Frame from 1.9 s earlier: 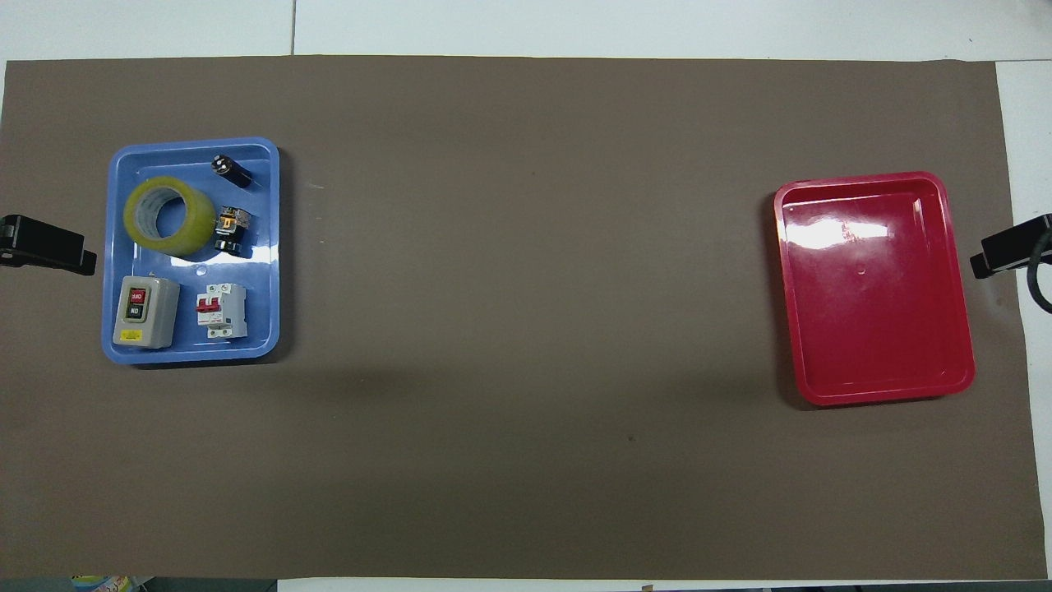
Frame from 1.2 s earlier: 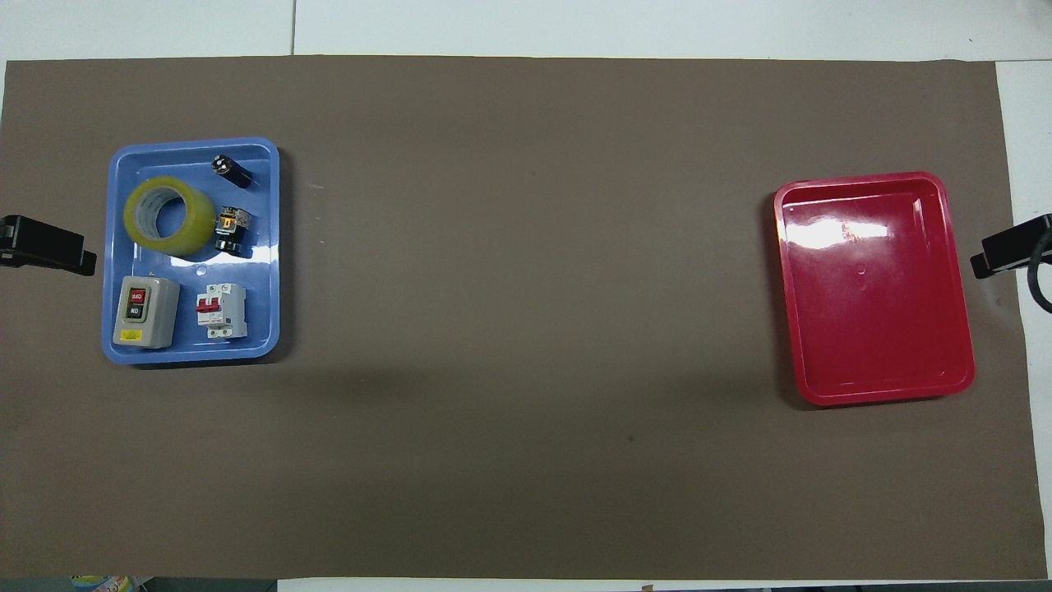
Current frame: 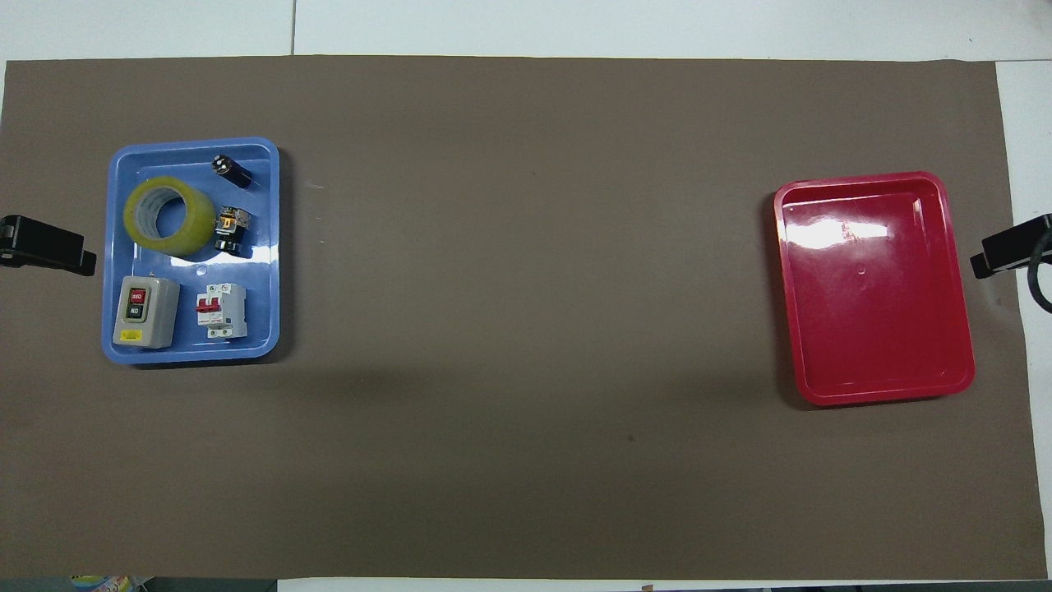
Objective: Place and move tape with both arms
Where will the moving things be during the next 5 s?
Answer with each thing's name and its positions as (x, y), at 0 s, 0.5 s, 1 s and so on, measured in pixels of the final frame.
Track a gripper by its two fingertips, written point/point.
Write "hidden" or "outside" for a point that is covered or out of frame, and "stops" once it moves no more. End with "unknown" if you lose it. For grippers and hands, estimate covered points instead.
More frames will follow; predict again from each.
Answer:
yellow tape roll: (169, 215) (169, 215) (169, 215) (169, 215) (169, 215) (169, 216) (165, 220) (259, 232) (422, 261) (520, 278) (521, 279)
robot's left gripper: (83, 263)/outside (51, 247)/outside (98, 213)/(26, 222) (143, 216)/(83, 235) (163, 216)/(110, 241) (160, 229)/(139, 241) (113, 234)/(99, 240) (252, 240)/(238, 244) (409, 269)/(396, 272) (495, 282)/(483, 285) (496, 268)/(453, 280)

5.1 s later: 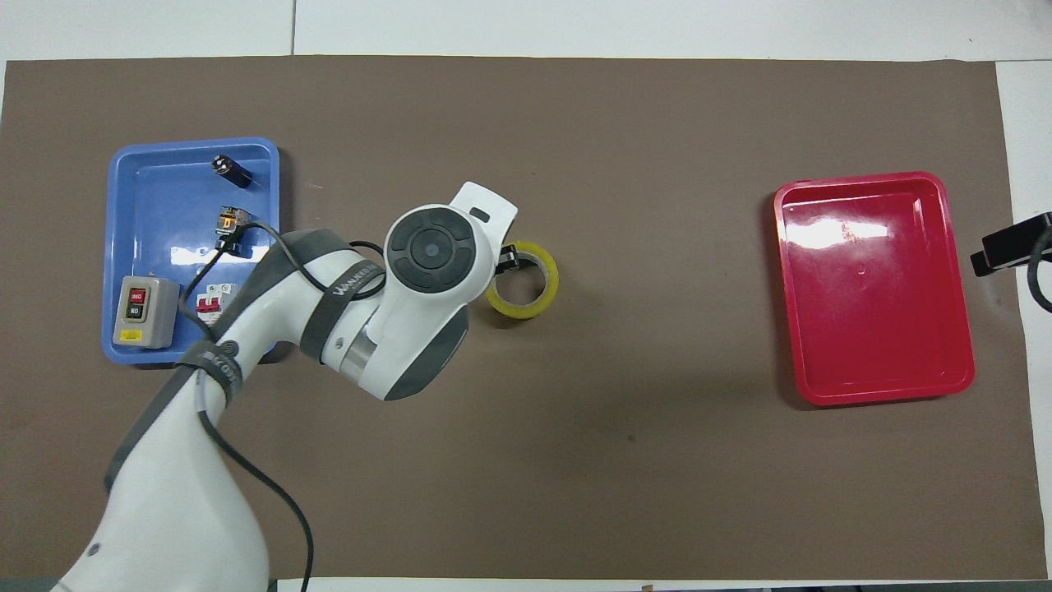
yellow tape roll: (521, 280) (521, 280) (521, 280) (521, 280) (523, 281) (554, 275) (712, 242) (870, 266) (866, 281) stops
robot's left gripper: (491, 264)/(442, 278) (352, 254)/(282, 265) (187, 250)/(107, 259) (92, 250)/outside (56, 279)/outside (66, 275)/outside stops
robot's right gripper: outside/(981, 263) (1014, 244)/(923, 254) (704, 239)/(629, 238) (591, 267)/(530, 265) (575, 288)/(532, 287) (580, 278)/(566, 278) (771, 225)/(756, 228) (916, 251)/(902, 256) (905, 271)/(891, 275) (903, 271)/(885, 276) (981, 240)/(914, 261)

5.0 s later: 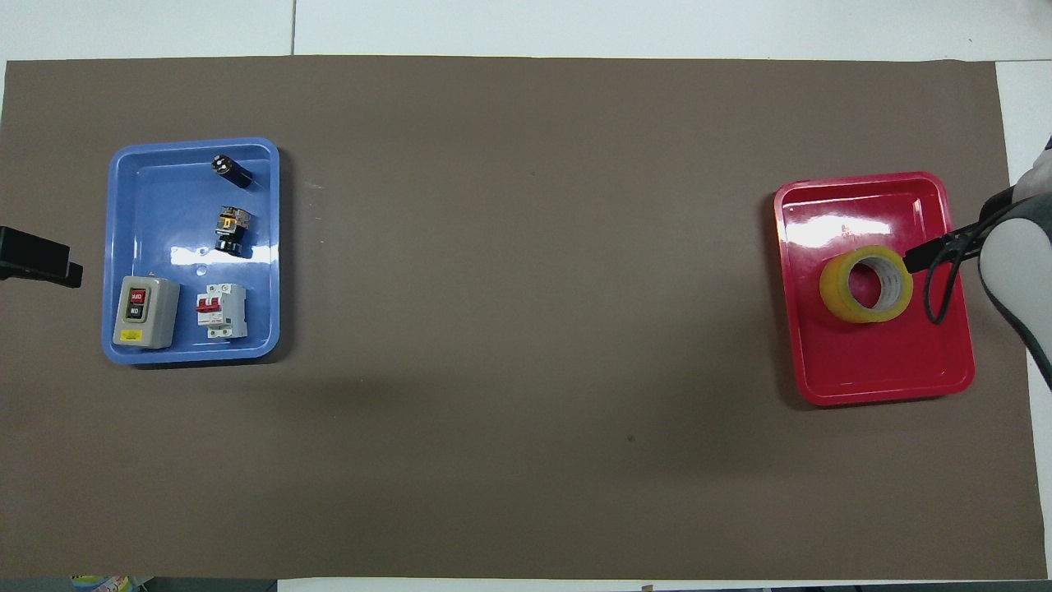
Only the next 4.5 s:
robot's right gripper: (977, 242)/(911, 262) outside/(969, 244) outside/(971, 295) outside/(982, 302) outside/(989, 295) outside/(980, 295) outside/(979, 295) outside/(962, 291) outside/(964, 264) outside/(963, 262)

